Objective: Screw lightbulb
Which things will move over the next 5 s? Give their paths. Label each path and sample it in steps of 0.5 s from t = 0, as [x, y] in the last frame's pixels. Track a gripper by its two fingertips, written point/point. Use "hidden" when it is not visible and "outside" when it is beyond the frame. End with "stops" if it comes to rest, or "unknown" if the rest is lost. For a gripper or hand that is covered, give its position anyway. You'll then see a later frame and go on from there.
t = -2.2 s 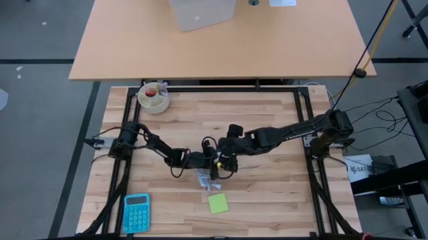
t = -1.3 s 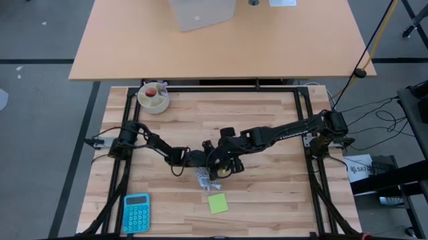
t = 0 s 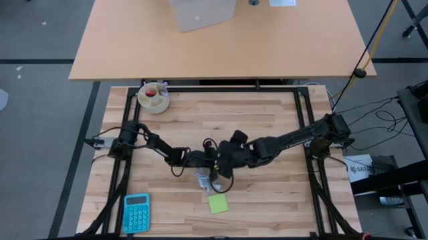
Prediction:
robot's right gripper: [218, 158]/[224, 146] [222, 153]/[231, 143] [218, 153]/[228, 145] [219, 152]/[228, 145] [217, 155]/[227, 147] [219, 156]/[228, 147] [219, 157]/[228, 147] [219, 162]/[227, 151] [221, 165]/[227, 153] [221, 162]/[229, 152] [225, 161]/[235, 152]

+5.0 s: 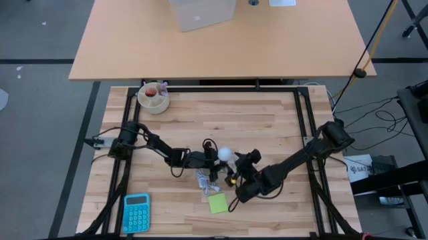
robot's right gripper: [225, 161]/[235, 152] [224, 159]/[234, 150] [218, 156]/[228, 147] [217, 152]/[228, 144] [216, 153]/[227, 145] [216, 154]/[226, 145] [216, 155]/[225, 145] [216, 157]/[223, 145] [216, 160]/[221, 147] [218, 157]/[225, 142] [237, 146]/[245, 130]

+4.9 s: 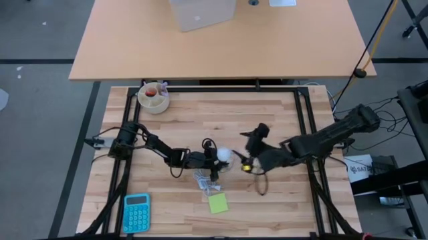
robot's right gripper: [233, 149]/[240, 133] [250, 151]/[255, 138] [245, 153]/[250, 139] [244, 159]/[246, 147] [241, 154]/[242, 154] [233, 159]/[234, 155] [229, 161]/[232, 149] [222, 158]/[225, 146] [221, 159]/[225, 147] [225, 159]/[228, 147] [225, 162]/[226, 148]

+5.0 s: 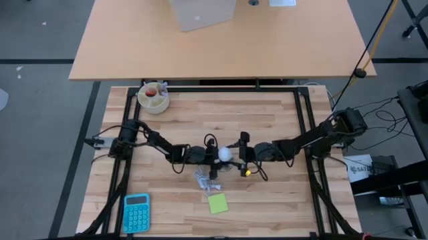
robot's right gripper: [225, 162]/[226, 148] [223, 162]/[222, 149] [223, 164]/[221, 151] [224, 165]/[221, 152] [221, 164]/[219, 148] [229, 151]/[229, 134] [240, 148]/[243, 134] [234, 156]/[238, 142] [222, 156]/[229, 141] [219, 155]/[226, 142] [220, 158]/[223, 146]

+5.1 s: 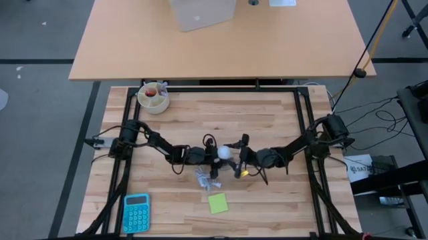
white light bulb: [224, 153] [223, 160] [225, 163] [225, 162] [225, 160] [225, 159] [225, 157] [225, 157] [225, 157] [225, 155] [224, 153]
round lamp socket base: [224, 161] [223, 168] [224, 171] [224, 170] [224, 168] [224, 167] [224, 165] [224, 165] [224, 165] [224, 163] [224, 161]
robot's left gripper: [228, 154]/[230, 161] [229, 159]/[229, 167] [230, 163]/[229, 171] [229, 164]/[229, 172] [229, 163]/[229, 170] [229, 161]/[229, 169] [229, 160]/[229, 168] [229, 159]/[230, 166] [229, 159]/[230, 166] [229, 158]/[230, 165] [228, 153]/[230, 160]
robot's right gripper: [220, 159]/[223, 147] [221, 168]/[219, 155] [225, 172]/[219, 160] [225, 171]/[218, 160] [223, 170]/[216, 156] [223, 165]/[217, 150] [224, 159]/[220, 143] [237, 151]/[239, 134] [247, 153]/[252, 137] [242, 160]/[245, 145] [229, 162]/[233, 146]

